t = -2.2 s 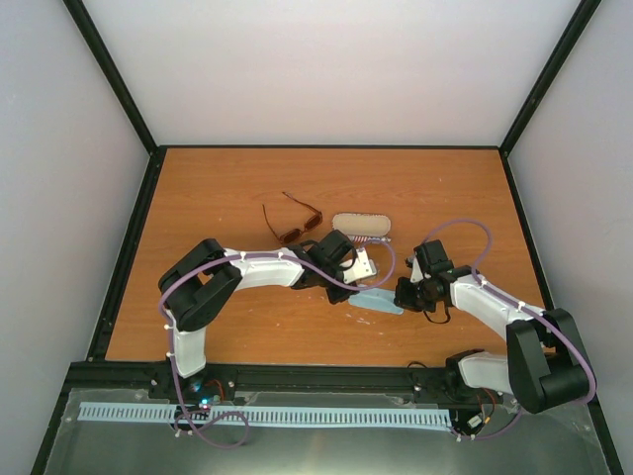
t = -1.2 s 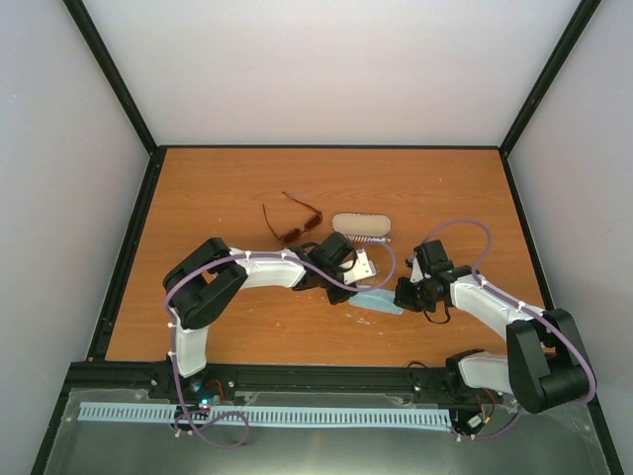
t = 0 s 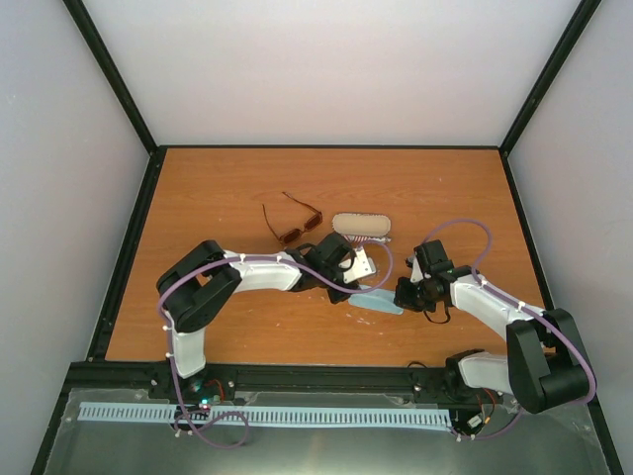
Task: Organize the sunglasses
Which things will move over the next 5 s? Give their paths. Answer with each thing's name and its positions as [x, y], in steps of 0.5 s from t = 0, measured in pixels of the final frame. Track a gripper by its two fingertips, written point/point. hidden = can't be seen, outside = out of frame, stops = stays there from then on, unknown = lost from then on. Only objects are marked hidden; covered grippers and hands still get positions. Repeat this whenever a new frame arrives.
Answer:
robot's left gripper: [358, 286]/[360, 291] [359, 291]/[360, 291] [360, 293]/[360, 293] [357, 296]/[357, 296] [357, 296]/[357, 296] [357, 296]/[357, 296] [356, 296]/[356, 296] [356, 296]/[356, 296] [356, 297]/[356, 297] [348, 277]/[355, 296] [327, 250]/[331, 255]
robot's right gripper: [395, 300]/[397, 301] [395, 300]/[397, 301] [395, 300]/[397, 301] [394, 297]/[396, 297] [391, 299]/[397, 301] [384, 289]/[391, 292] [383, 291]/[390, 292] [387, 285]/[394, 287] [403, 288]/[409, 289] [397, 281]/[402, 282] [374, 288]/[379, 289]

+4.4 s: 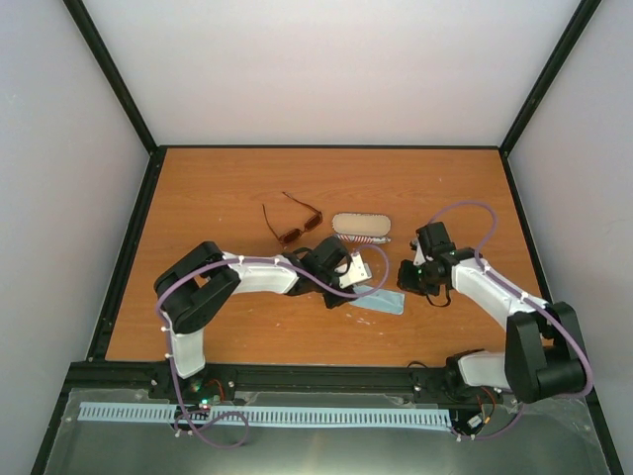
robot's left gripper: [352, 289]/[356, 299] [329, 247]/[333, 253] [322, 256]/[325, 261] [320, 259]/[324, 264] [319, 261]/[323, 266] [319, 261]/[322, 267] [318, 262]/[322, 268] stops
robot's right gripper: [399, 283]/[404, 285] [376, 285]/[381, 285] [375, 288]/[380, 289] [378, 289]/[385, 290] [381, 290]/[382, 290] [380, 284]/[381, 284] [379, 299]/[379, 299] [378, 311]/[381, 311] [385, 315]/[389, 315] [380, 300]/[382, 300] [366, 304]/[368, 304]

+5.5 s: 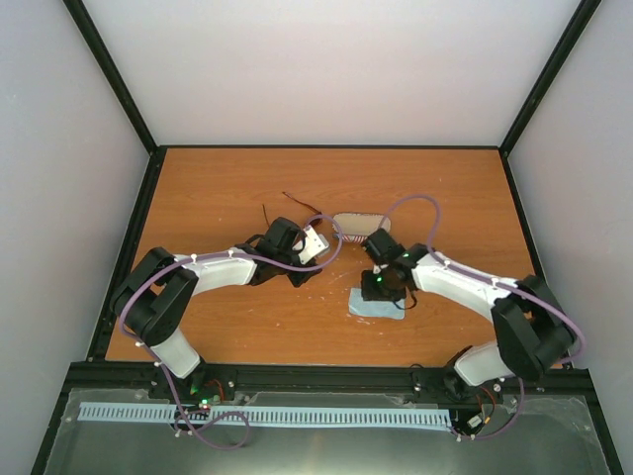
robot's left gripper: [314, 262]/[320, 270] [315, 262]/[320, 269] [315, 262]/[320, 269] [315, 262]/[321, 270] [319, 264]/[325, 272] [333, 279]/[338, 289] [337, 283]/[342, 295] [343, 286]/[347, 294] [341, 289]/[344, 297] [344, 298]/[344, 298] [344, 296]/[344, 296]
robot's right gripper: [364, 293]/[379, 294] [392, 291]/[409, 292] [394, 299]/[410, 300] [393, 298]/[400, 299] [387, 298]/[387, 298] stops

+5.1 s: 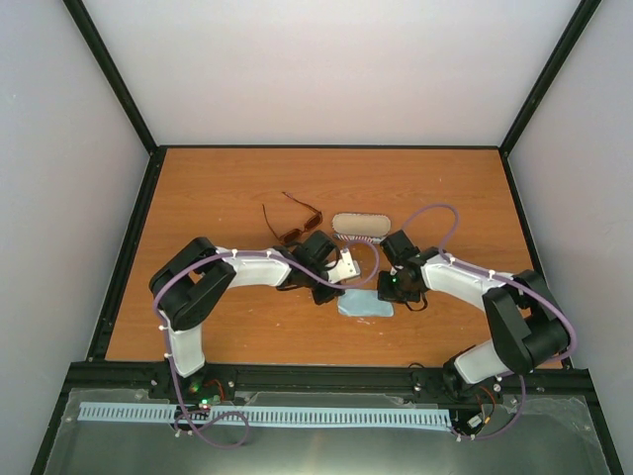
light blue cleaning cloth: [365, 303] [361, 289] [360, 272] [360, 252] [360, 240] [359, 235] [359, 229] [358, 226] stops
robot's left gripper: [342, 293]/[342, 293] [340, 275]/[340, 275] [342, 258]/[342, 258] [340, 240]/[340, 240] [338, 229]/[338, 229] [337, 226]/[337, 226] [338, 223]/[338, 223] [334, 218]/[334, 218] stops
robot's right gripper: [387, 296]/[387, 296] [384, 284]/[385, 284] [381, 265]/[381, 265] [383, 246]/[383, 246] [382, 234]/[382, 234] [379, 231]/[379, 231] [378, 226]/[378, 226] [378, 224]/[378, 224] [379, 221]/[379, 221] stops

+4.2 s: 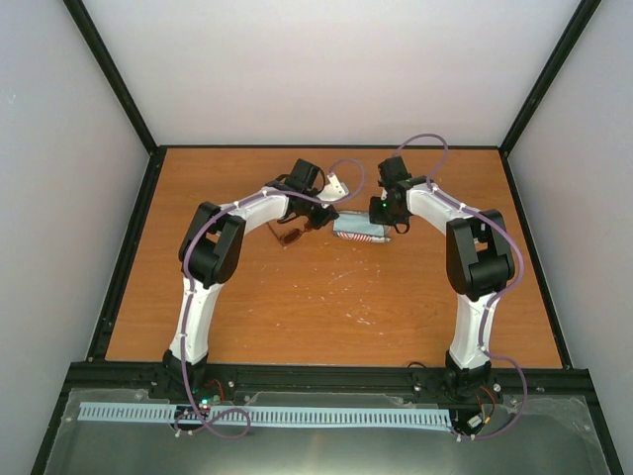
robot's left gripper: [336, 216]/[336, 216] [336, 216]/[336, 216] [335, 215]/[337, 218] [334, 213]/[338, 219] [332, 207]/[341, 220] [326, 203]/[337, 219] [271, 207]/[285, 226] [270, 218]/[282, 237] [277, 222]/[286, 238] [283, 232]/[287, 239] [287, 235]/[287, 236]
robot's right gripper: [379, 220]/[379, 220] [382, 220]/[382, 220] [382, 220]/[383, 220] [381, 220]/[385, 221] [382, 221]/[390, 222] [388, 205]/[407, 208] [376, 177]/[395, 180] [365, 179]/[384, 183] [363, 185]/[381, 189] stops

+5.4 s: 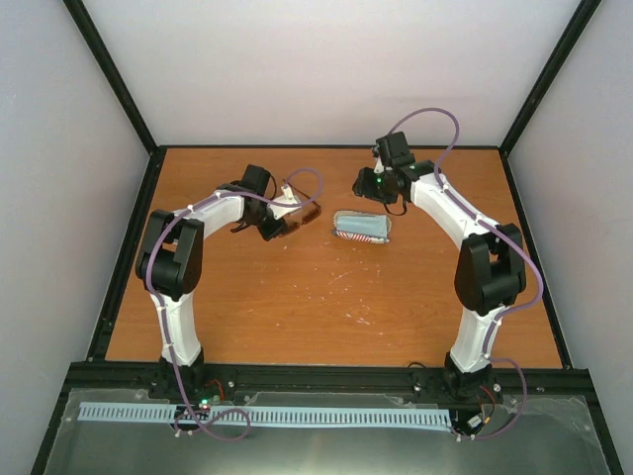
brown sunglasses: [296, 212] [308, 159] [318, 163] [318, 176] [320, 195] [324, 205] [324, 211] [324, 213] [323, 213] [318, 210] [322, 198]
robot's left gripper: [285, 230]/[286, 231] [301, 178]/[302, 179] [314, 188]/[314, 189] [296, 180]/[297, 181] [304, 200]/[304, 201] [311, 200]/[311, 201] [314, 201]/[314, 202] [316, 203]/[316, 203] [315, 204]/[315, 204] [314, 200]/[317, 210] [299, 173]/[306, 192]
robot's right gripper: [354, 188]/[369, 193] [350, 179]/[359, 185] [343, 177]/[349, 180] [399, 161]/[403, 169] [366, 164]/[370, 174] [342, 183]/[345, 193] [330, 202]/[334, 210] [326, 211]/[330, 218] [323, 218]/[325, 220] [321, 220]/[321, 221] [337, 195]/[337, 195]

